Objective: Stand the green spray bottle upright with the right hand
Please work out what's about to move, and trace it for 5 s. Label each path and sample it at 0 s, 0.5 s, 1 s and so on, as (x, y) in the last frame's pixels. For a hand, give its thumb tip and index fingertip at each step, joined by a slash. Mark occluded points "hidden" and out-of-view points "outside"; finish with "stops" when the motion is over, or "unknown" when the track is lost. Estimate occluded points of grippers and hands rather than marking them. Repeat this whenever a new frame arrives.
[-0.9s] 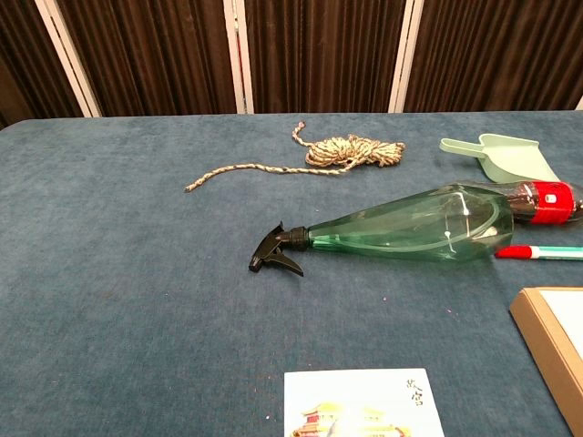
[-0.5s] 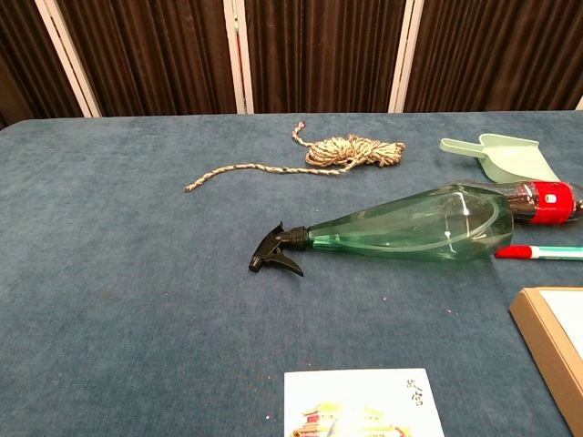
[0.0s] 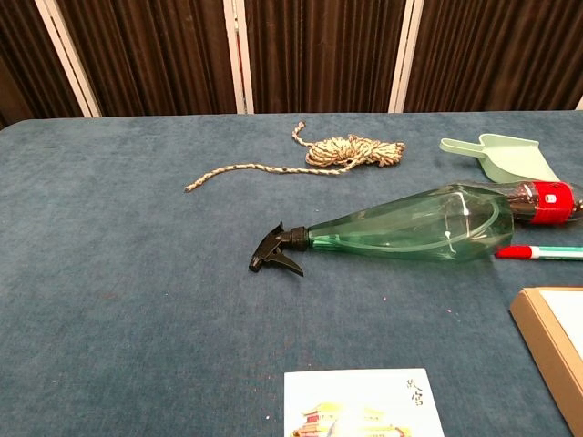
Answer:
green spray bottle: (408, 229) (408, 229) (408, 229) (408, 229) (408, 229) (414, 228) (386, 202) (347, 158) (335, 117) (356, 106) (383, 106)
right robot hand: outside (527, 325)/(466, 185) (443, 307)/(392, 202) (391, 291)/(345, 209) (374, 276)/(332, 205) (365, 262)/(334, 205) (339, 233)/(315, 175) (308, 181)/(291, 109) (302, 97)/(312, 35) (337, 55)/(369, 6) (371, 62)/(410, 7)

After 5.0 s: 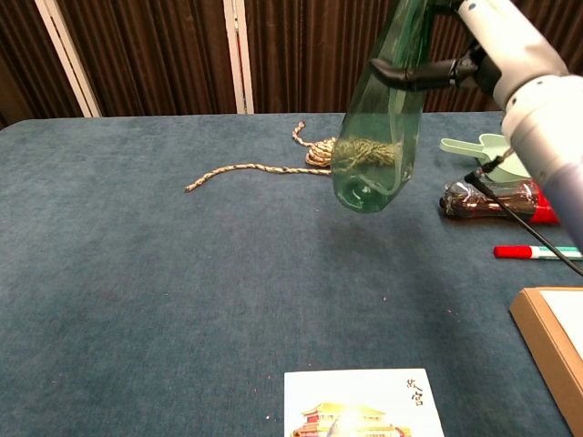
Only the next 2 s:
green spray bottle: (383, 106) (384, 142) (389, 157) stops
right robot hand: (371, 62)/(410, 7) (365, 114)/(401, 58) (366, 138)/(401, 82) (366, 146)/(403, 83) (372, 147)/(419, 76)

